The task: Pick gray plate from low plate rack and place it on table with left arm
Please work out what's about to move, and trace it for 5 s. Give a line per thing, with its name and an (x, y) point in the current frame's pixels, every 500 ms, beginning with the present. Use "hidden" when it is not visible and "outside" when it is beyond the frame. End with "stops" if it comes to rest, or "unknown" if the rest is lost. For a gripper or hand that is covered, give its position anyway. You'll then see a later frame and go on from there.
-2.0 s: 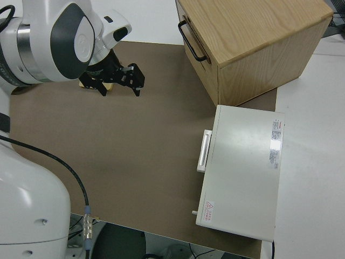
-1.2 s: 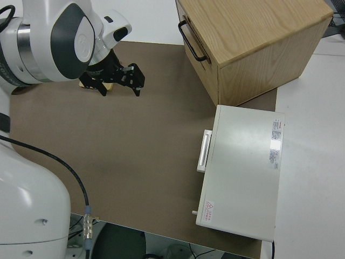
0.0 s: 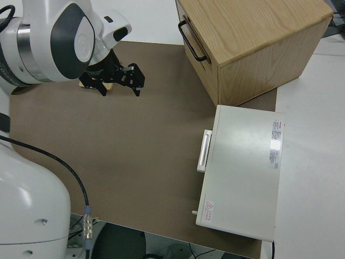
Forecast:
gray plate: hidden hidden hidden hidden hidden (15, 134) (18, 137) (20, 138) (23, 139) stops

